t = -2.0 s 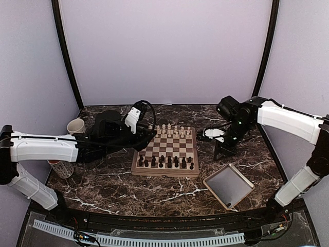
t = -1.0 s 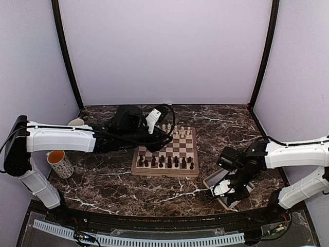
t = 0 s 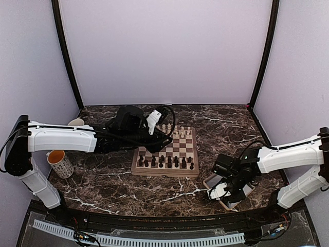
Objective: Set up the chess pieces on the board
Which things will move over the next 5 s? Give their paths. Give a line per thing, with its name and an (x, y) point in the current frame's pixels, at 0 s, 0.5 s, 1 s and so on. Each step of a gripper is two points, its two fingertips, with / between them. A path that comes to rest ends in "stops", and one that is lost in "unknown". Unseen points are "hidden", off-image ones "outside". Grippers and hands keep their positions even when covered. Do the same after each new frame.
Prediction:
robot's left gripper: (165, 135)/(172, 140) (164, 139)/(170, 144) (155, 142)/(162, 146) (146, 142)/(153, 146) (145, 144)/(152, 148) (145, 144)/(152, 148) (149, 144)/(156, 148) (159, 142)/(166, 146) (158, 143)/(166, 147) stops
robot's right gripper: (226, 201)/(225, 197) (226, 197)/(225, 194) (219, 167)/(218, 164) (205, 143)/(205, 140) (198, 139)/(198, 136) (190, 142)/(189, 137) (193, 133)/(193, 127) (194, 144)/(198, 140) (190, 148)/(194, 145) (187, 149)/(191, 144) (191, 149)/(195, 145)

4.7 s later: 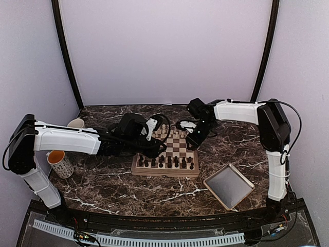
robot's left gripper: (158, 144)/(166, 148) (158, 145)/(166, 149) (158, 146)/(166, 149) (159, 147)/(166, 151) (159, 148)/(166, 152) (159, 150)/(166, 153) stops
robot's right gripper: (189, 148)/(193, 144) (192, 149)/(196, 145) (194, 150)/(198, 146) (208, 140)/(212, 137) (214, 143)/(219, 138) (209, 138)/(212, 133) (207, 137)/(209, 133) (207, 140)/(209, 136) (205, 149)/(207, 147) (197, 144)/(197, 145) (188, 150)/(190, 151)

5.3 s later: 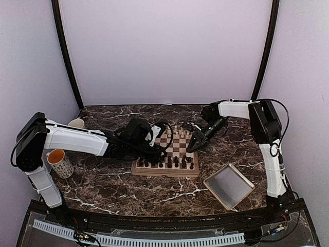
robot's left gripper: (159, 151)/(166, 155) (159, 151)/(166, 154) (159, 151)/(166, 154) (159, 151)/(166, 154) (159, 151)/(166, 154) (161, 148)/(168, 151) (166, 142)/(173, 143) (152, 140)/(159, 142) (126, 133)/(134, 133) (120, 134)/(129, 133) (121, 134)/(129, 134)
robot's right gripper: (188, 151)/(190, 152) (188, 147)/(190, 146) (188, 155)/(191, 153) (189, 160)/(191, 156) (191, 156)/(192, 154) (191, 149)/(191, 147) (189, 142)/(190, 141) (184, 142)/(185, 141) (161, 141)/(162, 139) (150, 155)/(151, 152) (150, 157)/(150, 154)

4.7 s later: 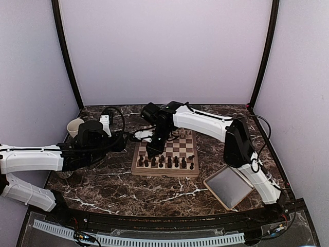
robot's left gripper: (120, 134)/(129, 134) (121, 134)/(129, 134) (121, 135)/(130, 135) (123, 134)/(131, 135) (159, 128)/(166, 132) (187, 144)/(191, 149) (189, 149)/(194, 155) (189, 155)/(193, 161) (188, 155)/(191, 159) (192, 155)/(194, 157) (196, 144)/(198, 147)
robot's right gripper: (150, 156)/(151, 154) (149, 157)/(150, 154) (148, 158)/(149, 155) (151, 146)/(153, 141) (198, 135)/(201, 130) (220, 134)/(224, 130) (220, 135)/(224, 131) (219, 134)/(223, 131) (219, 135)/(223, 132) (219, 135)/(223, 132) (219, 120)/(222, 119)

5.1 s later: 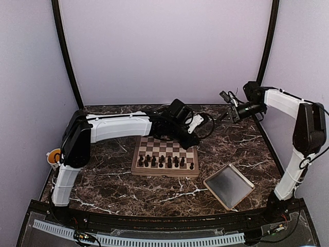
black pawn: hidden hidden hidden hidden hidden (197, 139) (191, 147) (191, 155) (191, 158) stops
robot's left gripper: (196, 142)/(198, 144) (198, 136)/(200, 138) (198, 136)/(200, 138) (199, 135)/(201, 137) (198, 135)/(202, 140) (179, 132)/(186, 140) (157, 130)/(165, 135) (157, 128)/(166, 132) (157, 129)/(165, 133) (157, 130)/(165, 134) (166, 138)/(170, 142)
robot's right gripper: (217, 122)/(219, 122) (204, 131)/(205, 134) (202, 132)/(202, 135) (202, 133)/(202, 135) (201, 132)/(201, 133) (201, 135)/(201, 136) (191, 148)/(192, 146) (190, 155)/(191, 152) (190, 159)/(191, 156) (191, 160)/(192, 157) (200, 142)/(202, 138)

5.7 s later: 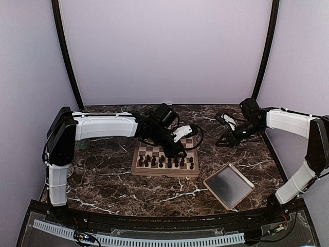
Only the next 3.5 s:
robot's left gripper: (183, 151)/(186, 156) (182, 157)/(184, 161) (183, 161)/(184, 165) (184, 161)/(186, 165) (185, 158)/(187, 163) (182, 142)/(185, 149) (150, 109)/(157, 116) (115, 88)/(136, 95)
robot's right gripper: (216, 144)/(219, 141) (216, 145)/(218, 142) (216, 145)/(218, 142) (216, 146)/(218, 143) (216, 146)/(218, 143) (222, 115)/(226, 110) (231, 99)/(246, 92) (246, 81)/(264, 81)

